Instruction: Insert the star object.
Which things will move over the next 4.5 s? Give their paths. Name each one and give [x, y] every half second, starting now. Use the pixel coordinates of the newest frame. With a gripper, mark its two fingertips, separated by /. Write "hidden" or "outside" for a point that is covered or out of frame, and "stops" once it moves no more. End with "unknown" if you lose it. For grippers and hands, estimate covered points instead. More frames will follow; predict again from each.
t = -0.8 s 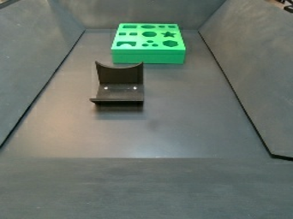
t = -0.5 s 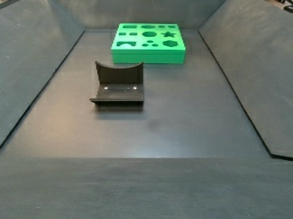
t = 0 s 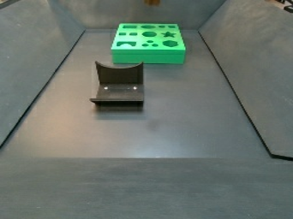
brown star peg: [152, 1] [165, 15] [171, 19] [171, 19] [168, 19] [168, 19] [171, 19] [169, 20] [167, 20] [166, 29]
robot gripper: outside [158, 15]/[176, 16] [161, 15]/[179, 16] [162, 15]/[180, 16] [159, 15]/[177, 16] [159, 15]/[176, 16] [161, 15]/[178, 16] [159, 15]/[177, 16] [157, 16]/[175, 17] [157, 26]/[174, 27]

